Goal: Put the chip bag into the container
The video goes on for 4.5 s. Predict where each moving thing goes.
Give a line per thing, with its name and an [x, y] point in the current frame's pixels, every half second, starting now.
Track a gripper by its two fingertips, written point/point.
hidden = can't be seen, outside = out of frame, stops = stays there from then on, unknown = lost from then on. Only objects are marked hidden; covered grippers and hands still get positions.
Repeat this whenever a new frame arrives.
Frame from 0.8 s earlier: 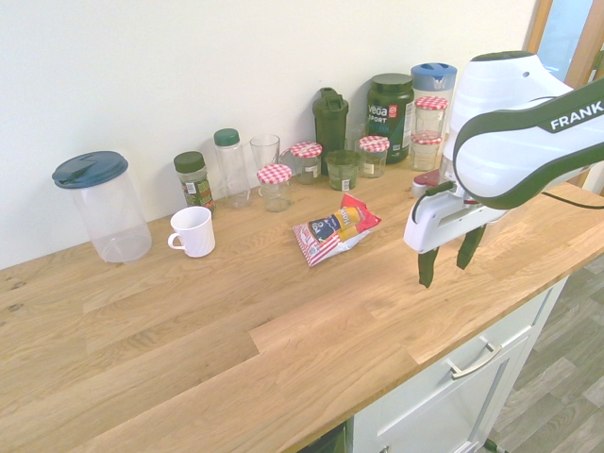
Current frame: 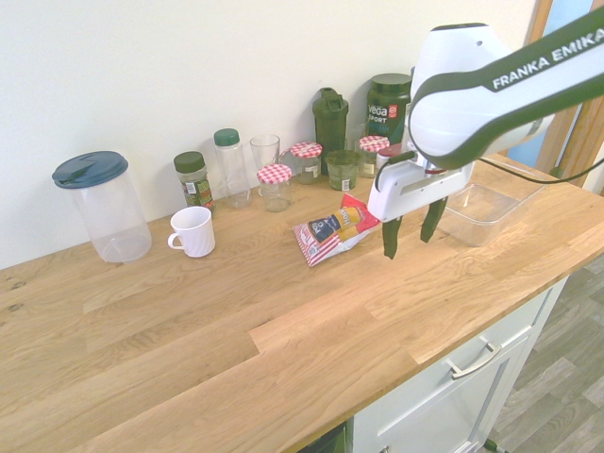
red and white chip bag: [335, 231] [335, 231] [335, 231] [335, 231] [334, 231] [342, 223] [393, 184] [439, 154] [498, 164] [494, 188]
robot gripper: [391, 259]/[425, 242] [374, 245]/[407, 232] [357, 232]/[389, 222] [355, 229]/[380, 221] [360, 231]/[374, 225] [370, 220]/[377, 215] [420, 180]/[427, 175] [465, 149]/[472, 144] [524, 158]/[530, 153] [518, 181]/[524, 176]

